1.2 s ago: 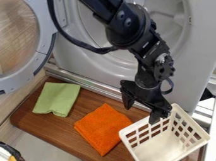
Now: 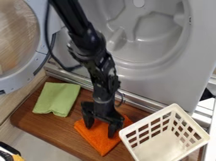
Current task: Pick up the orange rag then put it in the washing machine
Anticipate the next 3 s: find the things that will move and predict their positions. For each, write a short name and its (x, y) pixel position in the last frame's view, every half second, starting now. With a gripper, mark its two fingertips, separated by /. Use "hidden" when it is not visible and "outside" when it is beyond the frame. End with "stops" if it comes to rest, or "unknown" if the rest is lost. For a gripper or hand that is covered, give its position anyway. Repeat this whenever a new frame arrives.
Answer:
orange rag: (103, 128) (103, 131) (105, 131) (119, 99) (139, 51) (139, 45) (138, 47)
black robot gripper: (88, 128)/(111, 137) (91, 133)/(107, 142) (96, 132)/(104, 138) (109, 102)/(115, 106) (128, 56)/(133, 61) (127, 50)/(133, 54) (124, 47)/(133, 52)

